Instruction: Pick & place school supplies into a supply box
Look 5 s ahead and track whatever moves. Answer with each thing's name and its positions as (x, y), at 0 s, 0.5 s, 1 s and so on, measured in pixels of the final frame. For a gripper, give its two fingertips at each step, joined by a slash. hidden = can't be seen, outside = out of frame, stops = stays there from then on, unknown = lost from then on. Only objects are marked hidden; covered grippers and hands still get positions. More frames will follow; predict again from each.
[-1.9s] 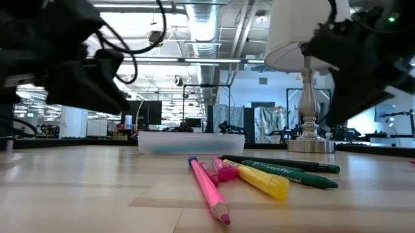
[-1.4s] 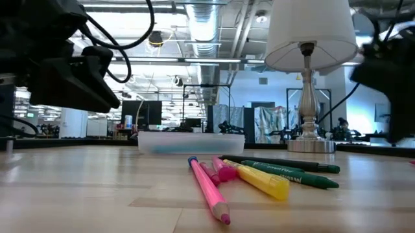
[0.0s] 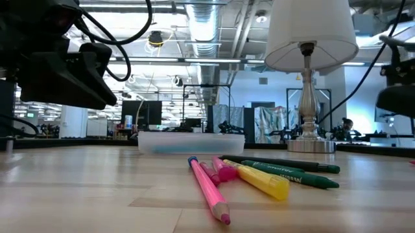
red pen: (413, 162) (413, 162) (409, 163) (366, 165) (303, 159) (285, 146) (233, 94) (219, 101) (201, 122) hidden hidden
robot's left gripper: (116, 103)/(106, 107) (115, 104)/(106, 108) (115, 104)/(106, 108) (114, 106)/(104, 111) (107, 113)/(95, 118) (103, 118)/(91, 123) (102, 118)/(91, 123) (102, 119)/(90, 123) (101, 121)/(89, 126) (96, 126)/(83, 131) (98, 100)/(81, 104)
robot's right gripper: outside outside outside (351, 166)/(351, 166) (295, 160)/(295, 160) (280, 146)/(280, 146) (229, 92)/(229, 92) (214, 100)/(214, 100) (196, 121)/(197, 121) (191, 118)/(193, 115) (217, 97)/(220, 94)

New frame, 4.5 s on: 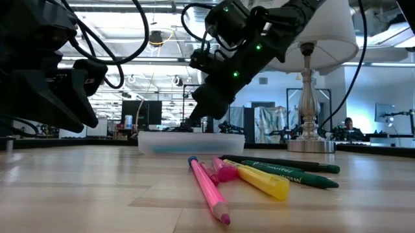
pink pencil with blue eraser: (209, 189) (209, 189) (209, 189) (209, 189) (208, 189) (204, 188) (197, 188) (191, 189) (231, 186) (222, 177) (183, 169)
dark pink gel pen: (209, 173) (209, 173) (209, 173) (209, 173) (209, 173) (209, 173) (209, 173) (209, 173) (219, 172) (223, 172) (223, 172)
yellow highlighter: (259, 179) (259, 179) (259, 179) (259, 179) (259, 179) (259, 179) (259, 179) (259, 179) (262, 179) (268, 179) (268, 179)
robot's left gripper: (96, 126)/(83, 131) (98, 100)/(81, 104) (152, 104)/(135, 111) (195, 143)/(182, 149) (203, 141)/(190, 146) (200, 168)/(187, 173) (187, 176)/(173, 181) (193, 173)/(181, 179) (196, 173)/(188, 179) (185, 166)/(177, 170) (148, 169)/(140, 172)
robot's right gripper: (191, 118)/(193, 115) (217, 97)/(220, 94) (263, 79)/(266, 77) (278, 68)/(281, 66) stops

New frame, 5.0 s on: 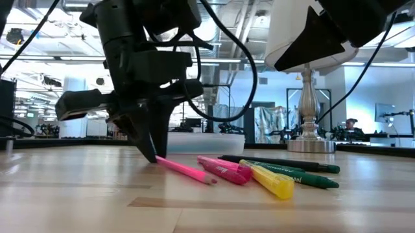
pink pencil with blue eraser: (183, 169) (158, 162) (149, 161) (129, 158) (109, 156) (122, 138) (158, 108) (193, 79) (185, 102) (185, 103) (195, 138)
robot's left gripper: (148, 169)/(140, 172) (108, 167)/(100, 169) (95, 166)/(87, 168) (86, 162)/(84, 163) (59, 151)/(58, 151) (73, 136)/(72, 137) (134, 88)/(133, 88) (174, 98)/(174, 99) (166, 119)/(167, 119) stops
robot's right gripper: (277, 67)/(280, 66) (277, 69)/(280, 68) (279, 70)/(281, 70) (279, 70)/(281, 70) (278, 71)/(281, 70) (278, 71)/(281, 70) (274, 72)/(277, 71) (269, 76)/(273, 75) stops

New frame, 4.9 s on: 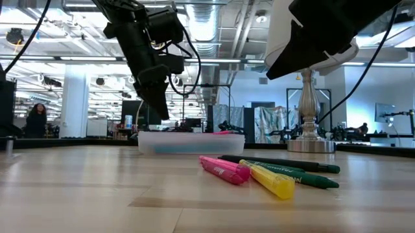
slim dark green pen: (298, 166) (298, 166) (298, 166) (298, 166) (298, 166) (299, 165) (309, 164) (319, 163) stops
robot's left gripper: (166, 120)/(167, 120) (165, 119)/(163, 119) (130, 120)/(124, 122) (91, 102)/(83, 104) (89, 103)/(81, 105) stops
robot's right gripper: (269, 76)/(272, 75) (272, 83)/(275, 82) (283, 93)/(286, 93) (276, 104)/(279, 105) (273, 115)/(277, 115) (288, 151)/(292, 151) (289, 161)/(293, 161) (313, 167)/(315, 166) (316, 167)/(316, 167) (315, 167)/(315, 167) (312, 167)/(313, 167)

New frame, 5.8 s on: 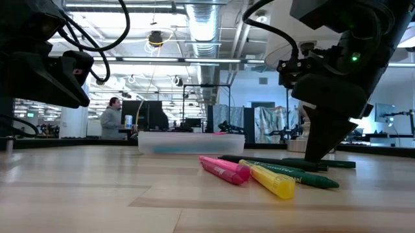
slim dark green pen: (319, 162) (292, 155) (263, 143) (234, 128) (205, 114) (185, 110) hidden hidden hidden hidden hidden
robot's left gripper: (88, 104)/(80, 106) (88, 104)/(80, 106) (87, 106)/(79, 108) (87, 106)/(79, 108) (86, 107)/(78, 109) (86, 109)/(78, 111) (85, 110)/(76, 111) (84, 103)/(75, 104) (90, 105)/(80, 106) (134, 130)/(125, 136) (178, 121)/(170, 126)
robot's right gripper: (308, 166)/(309, 165) (283, 157)/(284, 157) (253, 134)/(253, 134) (205, 102)/(205, 102) (196, 104)/(196, 104) (176, 113)/(177, 113) (176, 114)/(180, 112) (175, 112)/(180, 109) (183, 75)/(187, 73) (216, 54)/(219, 52) (237, 56)/(240, 52)

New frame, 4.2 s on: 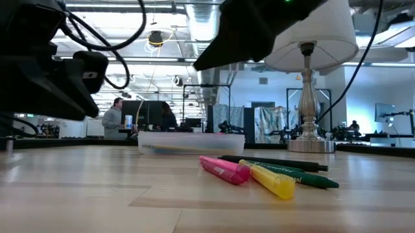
pink highlighter: (226, 166) (226, 166) (228, 166) (229, 166) (230, 165) (232, 163) (218, 161) (174, 157) (166, 156) (161, 144) (157, 132)
dark pink gel pen: (222, 172) (222, 172) (220, 173) (218, 173) (207, 174) (184, 174) (171, 175) stops
yellow highlighter: (268, 179) (268, 179) (269, 179) (269, 179) (282, 179) (314, 177) (338, 172) stops
robot's left gripper: (97, 115)/(86, 118) (155, 128)/(146, 133) (182, 120)/(173, 124) (211, 129)/(203, 134) (213, 160)/(205, 165) (198, 167)/(190, 170) (177, 171)/(174, 172) (131, 171)/(128, 172) (123, 169)/(120, 170) (125, 166)/(123, 167) (120, 144)/(118, 145)
robot's right gripper: (196, 67)/(199, 65) (229, 59)/(232, 56) (251, 58)/(254, 54) (285, 50)/(289, 47) (289, 46)/(293, 43) (289, 46)/(292, 43) (289, 48)/(293, 45) (289, 53)/(292, 51) (292, 61)/(295, 58) stops

